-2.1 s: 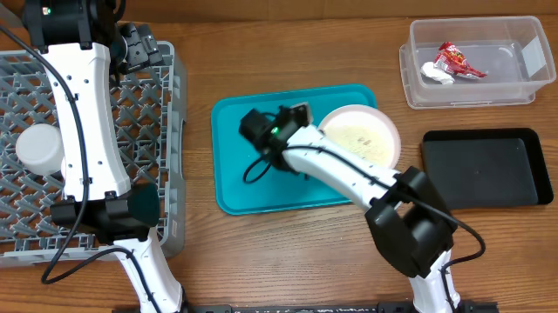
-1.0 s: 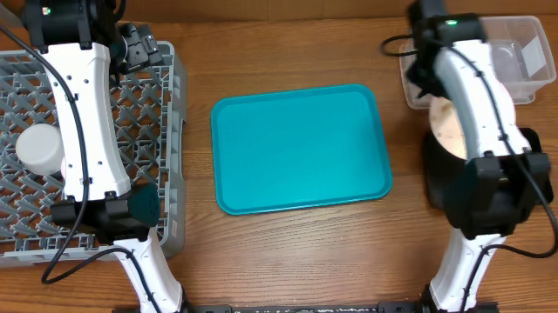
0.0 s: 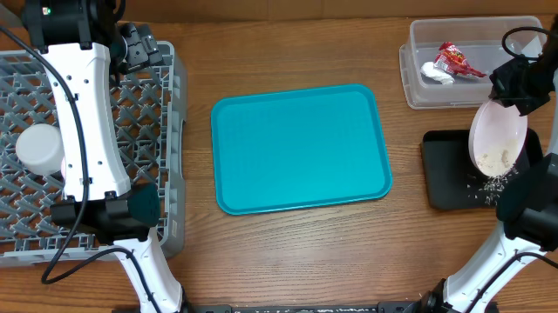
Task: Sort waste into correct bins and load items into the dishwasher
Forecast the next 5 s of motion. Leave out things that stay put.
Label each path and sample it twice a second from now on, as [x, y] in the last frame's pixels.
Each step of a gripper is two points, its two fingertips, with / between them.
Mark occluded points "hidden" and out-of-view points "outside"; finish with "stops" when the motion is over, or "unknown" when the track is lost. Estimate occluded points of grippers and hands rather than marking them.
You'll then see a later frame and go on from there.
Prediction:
pale pink plate: [498, 137] [500, 136] [502, 140] [505, 143] [508, 143] [512, 143] [485, 137] [425, 123] [364, 108] [295, 130] [256, 164]
white rice: [495, 162] [495, 169] [495, 175] stops
robot's right gripper: [491, 97]/[491, 97] [508, 97]/[508, 97] [519, 99]/[519, 100] [534, 108]/[534, 109] [534, 108]/[534, 108] [536, 108]/[536, 108] [531, 107]/[531, 107] [513, 72]/[513, 72] [431, 75]/[431, 75] [260, 133]/[263, 132] [254, 152]/[260, 152]

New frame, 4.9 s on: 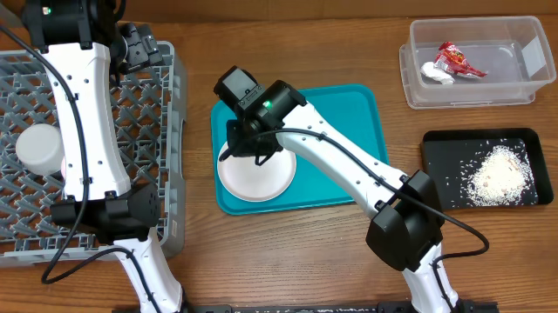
pale pink plate: [256, 164] [256, 164] [256, 164] [256, 164] [256, 164] [256, 164] [256, 166] [234, 136] [196, 85] [175, 59] [169, 73]
robot's left gripper: [101, 78]/[150, 60] [101, 78]/[150, 60] [107, 79]/[155, 59] [236, 78]/[277, 67] [271, 161]/[315, 169] [284, 182]/[310, 188] [287, 181]/[298, 183] [284, 172]/[284, 173] [242, 59]/[242, 59] [184, 43]/[184, 43] [174, 48]/[174, 48]
robot's right gripper: [246, 150]/[249, 149] [351, 81]/[399, 94] [504, 62]/[550, 96] [524, 65]/outside stops

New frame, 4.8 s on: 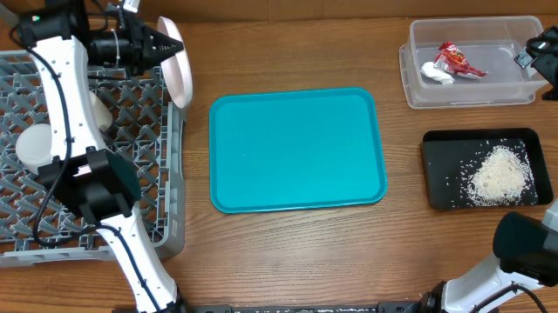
pale pink plate: [175, 63] [159, 88] [162, 98] stops
robot's left gripper: [182, 47]/[182, 47] [163, 65]/[163, 65] [164, 80]/[168, 74] [124, 66]/[155, 41] [193, 185]/[246, 203] [190, 186]/[244, 212] [205, 176]/[248, 207] [152, 183]/[207, 200] [146, 172]/[198, 178] [132, 190]/[178, 181] [133, 190]/[179, 181]

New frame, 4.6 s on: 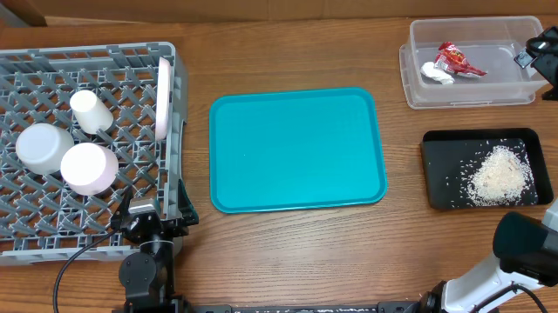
robot's right gripper: [524, 65]/outside [524, 65]/outside [524, 65]/outside outside outside [438, 172]/[479, 175] [412, 172]/[450, 165] [406, 175]/[449, 173] [412, 174]/[457, 176] stops

